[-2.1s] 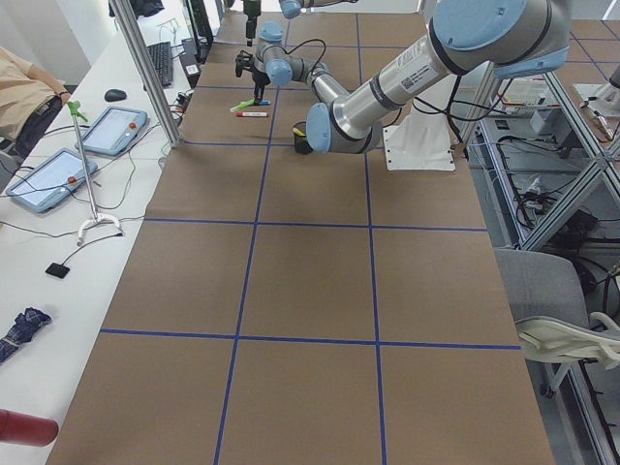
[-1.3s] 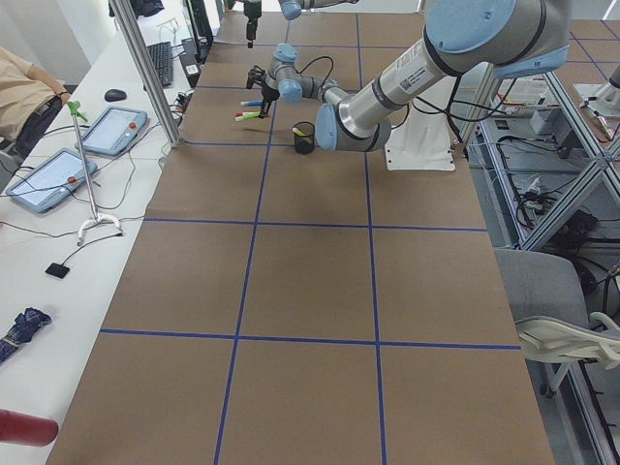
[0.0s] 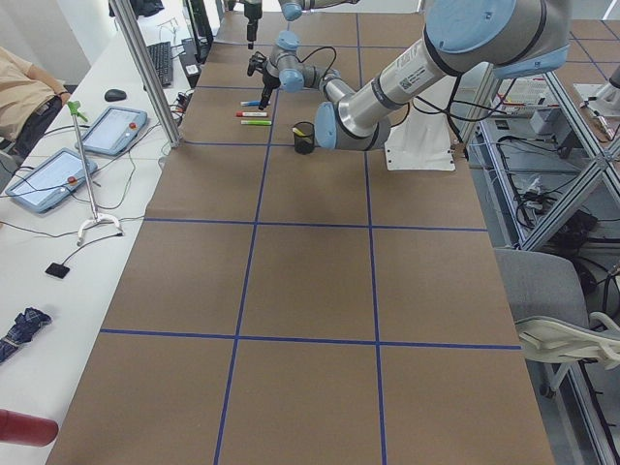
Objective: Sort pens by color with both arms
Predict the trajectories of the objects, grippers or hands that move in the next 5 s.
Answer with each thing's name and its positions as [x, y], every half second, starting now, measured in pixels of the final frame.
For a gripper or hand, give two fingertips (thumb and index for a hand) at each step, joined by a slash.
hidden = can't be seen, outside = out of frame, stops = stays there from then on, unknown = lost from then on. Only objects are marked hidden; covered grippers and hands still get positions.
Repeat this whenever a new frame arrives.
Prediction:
hand (person's right) on the left: outside outside outside outside [59, 84]/[63, 77] [51, 97]/[55, 95] [51, 114]/[55, 115] [50, 126]/[54, 129] stops
robot's left gripper: [260, 108]/[265, 93] [258, 100]/[263, 86] [256, 121]/[263, 105] [251, 145]/[260, 128] [245, 165]/[256, 147] [245, 172]/[256, 152] [247, 174]/[258, 154] [246, 174]/[257, 154] [242, 178]/[254, 158] [239, 187]/[252, 166] [239, 188]/[252, 167]
robot's right gripper: [251, 49]/[254, 41] [250, 50]/[252, 41] [248, 55]/[248, 47] [253, 68]/[252, 60] [260, 81]/[259, 71] [265, 98]/[263, 85] [267, 108]/[264, 94] [269, 116]/[266, 101] [275, 121]/[271, 105] [282, 128]/[277, 112] [289, 134]/[283, 119]

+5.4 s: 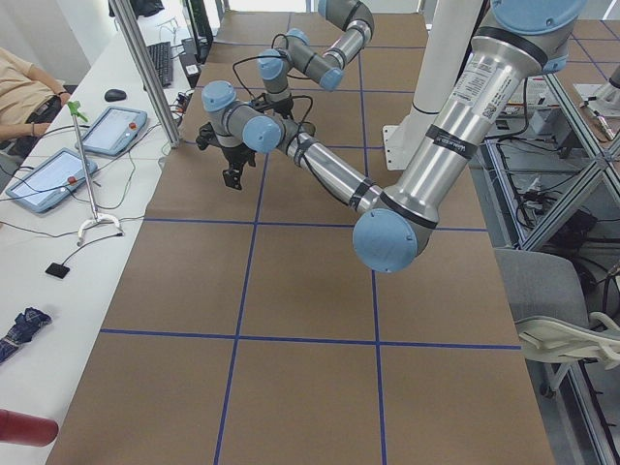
yellow marker pen: hidden hidden hidden hidden [299, 119] [289, 107] hidden hidden hidden hidden hidden
hand (person's right) on the left: [50, 126]/[54, 129] [50, 126]/[54, 129] [52, 121]/[56, 125] [56, 107]/[61, 112] [59, 94]/[66, 99] [40, 79]/[44, 83] [37, 89]/[41, 92] [44, 109]/[48, 112] [50, 125]/[54, 128] stops
robot's right gripper: [292, 132]/[288, 123] [296, 134]/[292, 128] [296, 134]/[293, 129] [295, 132]/[294, 129] [294, 118]/[292, 114] [282, 99]/[280, 96] [265, 90]/[264, 86] [247, 95]/[247, 92] [236, 103]/[236, 100] [235, 112]/[236, 109] [243, 117]/[244, 114]

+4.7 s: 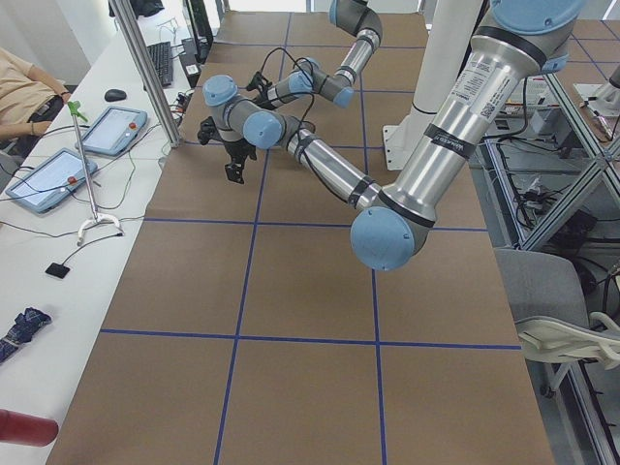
hand (person's right) on the left: [50, 125]/[54, 128] [50, 125]/[54, 128] [50, 125]/[54, 128] [51, 123]/[55, 126] [53, 114]/[58, 117] [56, 104]/[60, 109] [59, 100]/[64, 105] [62, 102]/[68, 107] [65, 102]/[71, 108] stops
hand (person's left) on the right: [64, 100]/[69, 103] [64, 100]/[69, 103] [64, 99]/[69, 102] [64, 97]/[68, 101] [62, 93]/[67, 98] [61, 89]/[65, 96] [61, 87]/[65, 95] [62, 90]/[67, 98] [64, 93]/[70, 101] [65, 97]/[73, 104] [58, 92]/[63, 102]
robot's left gripper: [241, 182]/[253, 161] [241, 183]/[253, 162] [241, 182]/[253, 161] [241, 182]/[253, 161] [241, 182]/[253, 160] [227, 186]/[241, 165] [202, 210]/[221, 189] [179, 262]/[202, 236] [195, 325]/[216, 292] [226, 357]/[241, 321] [259, 348]/[265, 311]
robot's right gripper: [239, 115]/[240, 113] [245, 118]/[246, 115] [244, 122]/[250, 112] [239, 122]/[248, 110] [235, 111]/[242, 99] [239, 78]/[242, 65] [250, 43]/[249, 33] [268, 15]/[264, 5] [288, 2]/outside [295, 2]/outside [295, 2]/outside

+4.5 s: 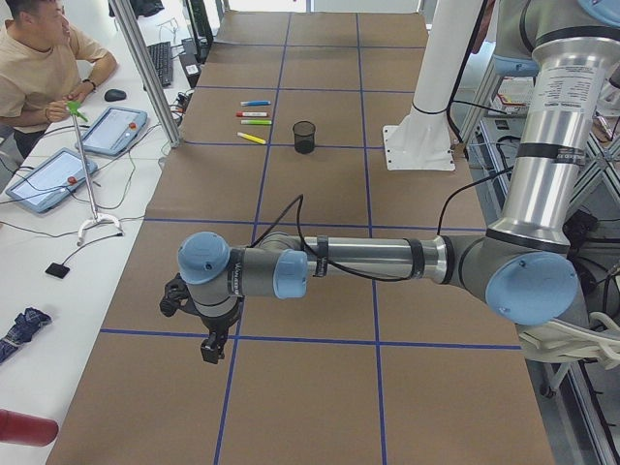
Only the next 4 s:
hand (person's left) on the right: [66, 97]/[74, 105] [59, 93]/[64, 102] [51, 88]/[54, 99] [50, 87]/[51, 98] [54, 90]/[57, 99] stops
robot's left gripper: [223, 356]/[238, 320] [257, 350]/[264, 313] [258, 325]/[266, 289] [254, 318]/[263, 282] stops

